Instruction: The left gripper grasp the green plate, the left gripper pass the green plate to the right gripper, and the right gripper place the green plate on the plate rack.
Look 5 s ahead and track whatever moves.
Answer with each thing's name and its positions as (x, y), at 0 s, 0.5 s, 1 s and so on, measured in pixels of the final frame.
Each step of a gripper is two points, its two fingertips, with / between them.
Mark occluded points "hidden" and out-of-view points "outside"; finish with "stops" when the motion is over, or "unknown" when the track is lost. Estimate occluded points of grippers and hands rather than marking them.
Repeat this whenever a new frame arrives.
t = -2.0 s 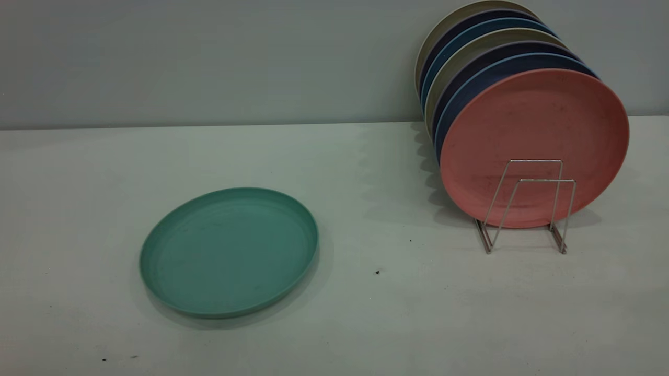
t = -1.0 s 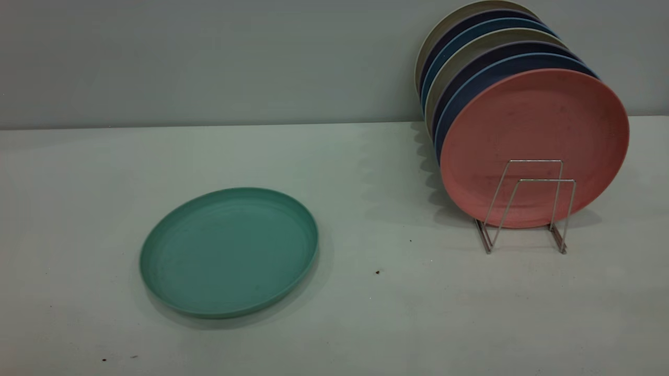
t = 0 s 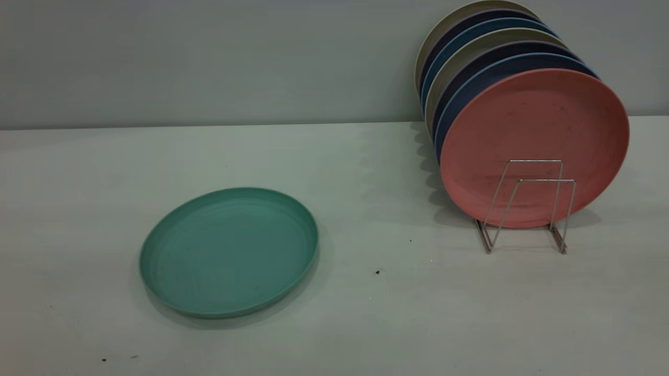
green plate: (229, 252) (229, 252) (229, 252) (229, 252) (237, 251) (245, 251) (250, 248) (265, 239) (292, 225) (314, 213) (311, 208)
robot's left gripper: outside outside (34, 208)/(83, 201) (112, 231)/(152, 222) (150, 252)/(183, 241) (172, 249)/(184, 246) (181, 246)/(182, 246) (209, 210)/(209, 210) (221, 206)/(221, 206) (253, 194)/(253, 194) (254, 193)/(260, 190)
robot's right gripper: outside (667, 34)/outside (418, 170)/(457, 164) (384, 203)/(422, 197) (385, 200)/(423, 193) (377, 189)/(417, 186) (379, 185)/(419, 186) (379, 183)/(411, 193) (359, 189)/(388, 201) (353, 179)/(377, 191) (363, 184)/(371, 188)

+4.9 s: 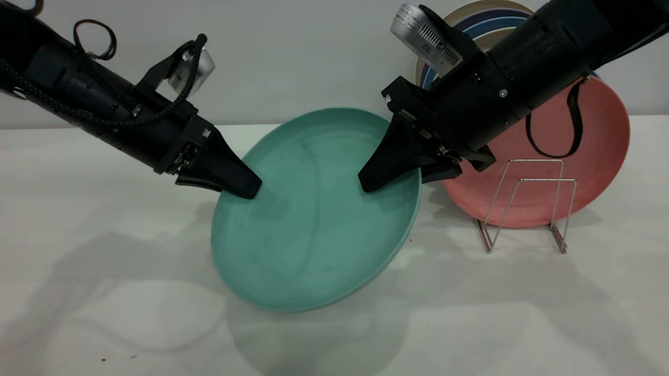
green plate: (316, 210) (307, 213) (349, 227) (432, 138) (522, 75) (550, 73) (542, 94) (539, 109) (534, 160) (543, 166) (545, 167)
robot's left gripper: (255, 192)/(257, 191) (249, 196)/(270, 181) (235, 140)/(249, 129) (196, 110)/(210, 97) (196, 110)/(210, 97) (196, 110)/(210, 97) (196, 110)/(210, 97) (196, 110)/(210, 97) (196, 110)/(210, 97) (186, 104)/(202, 85) outside
robot's right gripper: (365, 183)/(374, 187) (363, 186)/(369, 189) (399, 217)/(404, 217) (455, 78)/(455, 71) (572, 13)/(572, 5) (573, 30)/(573, 23) (566, 52)/(567, 45) (564, 61)/(565, 53) (562, 78)/(563, 54) (581, 23)/outside outside

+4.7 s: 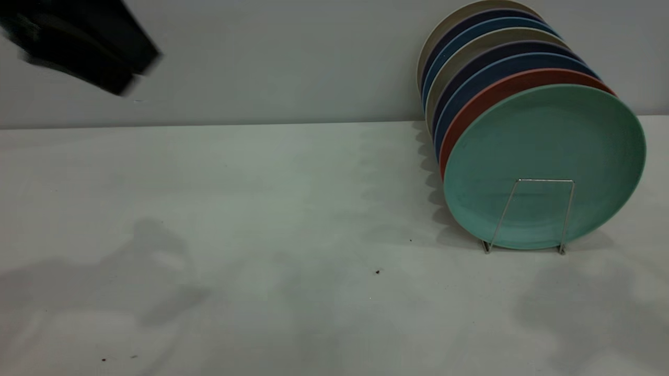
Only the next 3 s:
robot's left gripper: (117, 78)/(140, 57) outside outside outside outside outside outside

